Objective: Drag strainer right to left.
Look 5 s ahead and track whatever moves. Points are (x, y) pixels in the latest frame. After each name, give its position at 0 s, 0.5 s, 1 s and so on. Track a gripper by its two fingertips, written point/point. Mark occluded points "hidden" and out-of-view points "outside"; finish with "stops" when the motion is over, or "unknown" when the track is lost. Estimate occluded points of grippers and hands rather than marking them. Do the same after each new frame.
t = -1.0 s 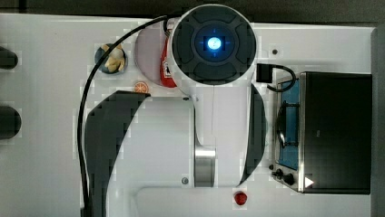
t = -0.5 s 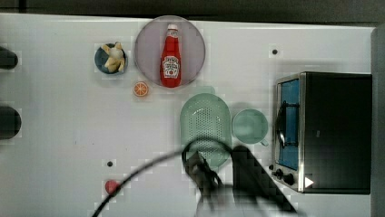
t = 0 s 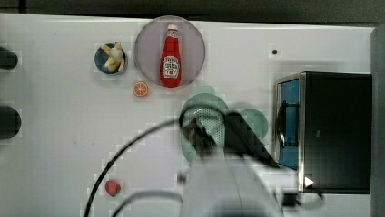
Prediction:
green oval strainer: (206, 131) (206, 131) (206, 131) (206, 131) (206, 131) (190, 130) (169, 130) (147, 129) (128, 127) (105, 126) (87, 127)
gripper: (226, 171)/(200, 133) (203, 156)/(193, 128) (197, 144)/(192, 118) (191, 140)/(189, 116) (191, 141)/(190, 118) (175, 142)/(174, 118) (150, 143)/(150, 120) (125, 141)/(125, 117) (112, 140)/(112, 116) (95, 138)/(96, 114) (72, 144)/(73, 120)

